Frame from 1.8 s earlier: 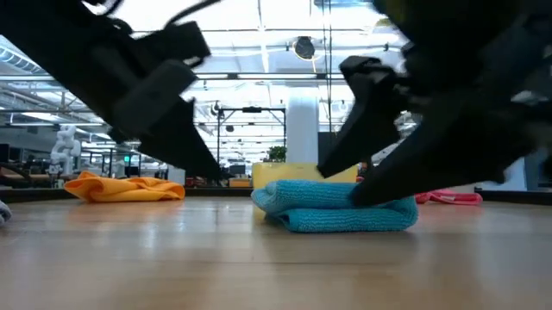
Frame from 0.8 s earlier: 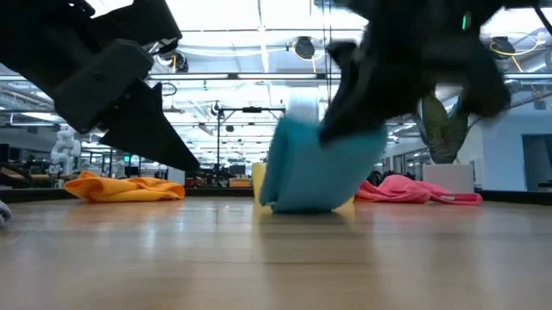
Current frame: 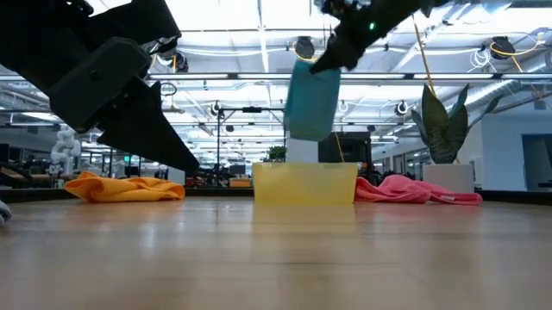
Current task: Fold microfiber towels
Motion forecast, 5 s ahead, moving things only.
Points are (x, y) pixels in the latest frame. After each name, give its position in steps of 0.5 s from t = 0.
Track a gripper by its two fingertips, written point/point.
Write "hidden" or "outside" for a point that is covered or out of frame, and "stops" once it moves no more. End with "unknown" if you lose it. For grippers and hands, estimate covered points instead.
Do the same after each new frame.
blue microfiber towel: (312, 100) (310, 121) (315, 142) (319, 163) (323, 179) (326, 180) (329, 181) stops
yellow plastic bin: (304, 183) (304, 183) (304, 183) (304, 183) (305, 183) (307, 183) (310, 183) (313, 183) (318, 183) stops
robot's left gripper: (190, 164)/(194, 166) (191, 164)/(195, 166) (191, 163)/(195, 166) (191, 163)/(196, 166) (192, 163)/(196, 165) (206, 160)/(212, 161) (208, 159)/(214, 160) (209, 158)/(215, 159) (209, 158)/(214, 159) (180, 144)/(184, 145) (139, 138)/(141, 140)
robot's right gripper: (312, 67)/(312, 67) (312, 88)/(312, 88) (309, 141)/(309, 141) (320, 165)/(320, 163) (313, 131)/(315, 129) (325, 159)/(325, 159) (329, 171)/(329, 171) (317, 165)/(317, 165) (318, 162)/(318, 162) (335, 119)/(335, 119) (410, 84)/(410, 84)

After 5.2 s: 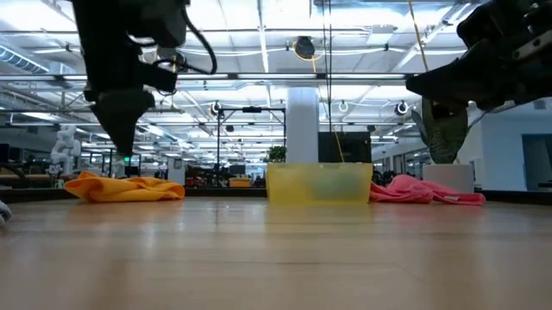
orange microfiber towel: (123, 189) (122, 189) (128, 184) (195, 156) (234, 157) (181, 195) (179, 208) (179, 208) (184, 204) (210, 189) (235, 174)
robot's left gripper: (124, 152)/(127, 157) (98, 173)/(107, 182) (108, 184)/(108, 184) (223, 24)/(224, 23) (187, 62)/(186, 60) (157, 130)/(163, 133) (209, 154)/(204, 160) (225, 189)/(225, 196) (232, 192)/(233, 195) (218, 198)/(218, 199) (252, 80)/(252, 80)
robot's right gripper: (408, 81)/(408, 81) (419, 98)/(419, 98) (425, 81)/(425, 81) (421, 82)/(421, 82) (421, 84)/(421, 84) (421, 84)/(421, 84) (422, 87)/(422, 87) stops

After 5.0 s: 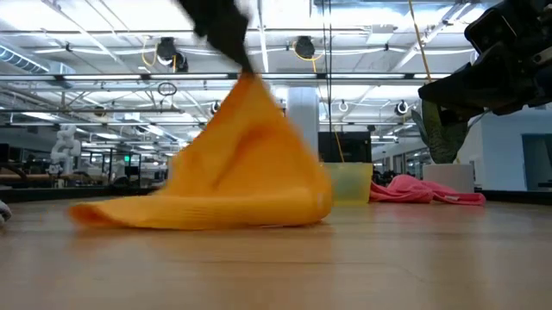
orange microfiber towel: (235, 174) (293, 123) (297, 118) (305, 93) (358, 60) (248, 179) (245, 186) (243, 189) (241, 188) (250, 186) (348, 137)
robot's left gripper: (252, 80)/(252, 80) outside outside outside outside (246, 49)/(247, 50) (225, 96)/(226, 96) (220, 89)/(221, 90) (218, 85)/(220, 85) (217, 82)/(218, 83) outside
robot's right gripper: (422, 89)/(422, 89) (431, 89)/(430, 90) (366, 116)/(353, 107) (334, 122)/(338, 106) outside (416, 96)/(405, 88) (331, 150)/(326, 146) (239, 172)/(243, 165) (214, 188)/(220, 181) (234, 191)/(234, 191) outside

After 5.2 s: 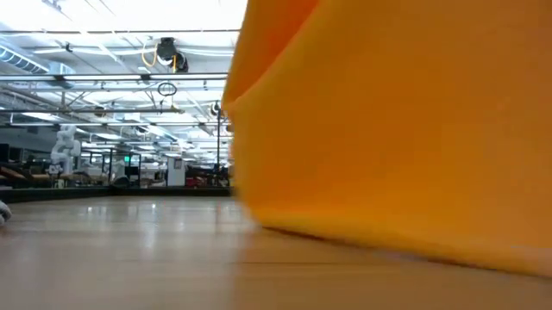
orange microfiber towel: (397, 112) (448, 95) (343, 99) (357, 142) (336, 154) (316, 155) (310, 164) (304, 173) (312, 180) (316, 186) (317, 191)
robot's left gripper: outside outside outside outside (222, 23)/(222, 23) (215, 74)/(215, 74) outside outside (216, 66)/(216, 66) (201, 123)/(201, 123) (159, 123)/(158, 123)
robot's right gripper: outside outside outside outside outside (406, 51)/(406, 51) outside outside (401, 62)/(401, 62) (412, 98)/(412, 98) (488, 109)/(488, 109)

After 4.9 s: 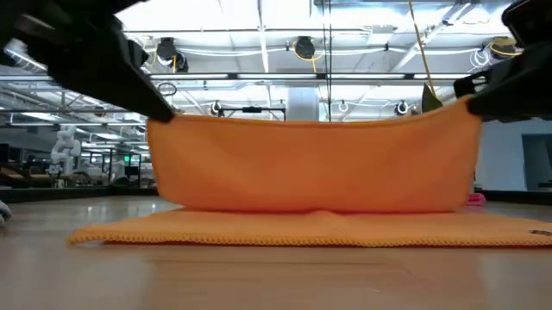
orange microfiber towel: (316, 188) (321, 203) (328, 188) (336, 202) (332, 210) (326, 219) (313, 222) (296, 223) (280, 224) (307, 224) (324, 225)
robot's left gripper: (172, 117)/(172, 117) (149, 164)/(148, 164) (113, 141)/(112, 141) (120, 175)/(117, 176) (123, 185)/(105, 188) (148, 103)/(110, 82) (173, 198)/(163, 203) (190, 153)/(183, 149) (176, 192)/(180, 200) (227, 144)/(233, 134) (193, 203)/(189, 201)
robot's right gripper: (469, 103)/(469, 103) (541, 150)/(541, 150) outside outside outside outside/(526, 132) outside (480, 118)/(480, 118) (469, 240)/(469, 240) (439, 131)/(439, 131) (459, 221)/(459, 221)

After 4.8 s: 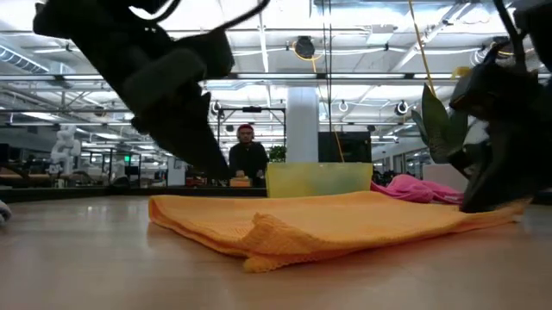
orange microfiber towel: (323, 225) (327, 226) (331, 227) (410, 236) (354, 251) (337, 252) (323, 244) (318, 240) (317, 240) (317, 240) (302, 236)
robot's left gripper: (224, 176)/(229, 176) (191, 209)/(174, 204) (292, 139)/(298, 139) (256, 223)/(261, 229) (252, 173)/(261, 180) (229, 186)/(236, 198) (219, 198)/(230, 205) (224, 199)/(237, 203) (219, 188)/(231, 193) (221, 200)/(233, 191) (237, 211)/(247, 200)
robot's right gripper: (466, 204)/(466, 204) (417, 175)/(417, 175) (429, 178)/(429, 178) (433, 204)/(433, 204) (420, 168)/(420, 168) (422, 188)/(422, 188) (366, 186)/(367, 187) (352, 180)/(356, 185) (366, 191)/(369, 195) (369, 190)/(373, 197) (351, 204)/(355, 209)

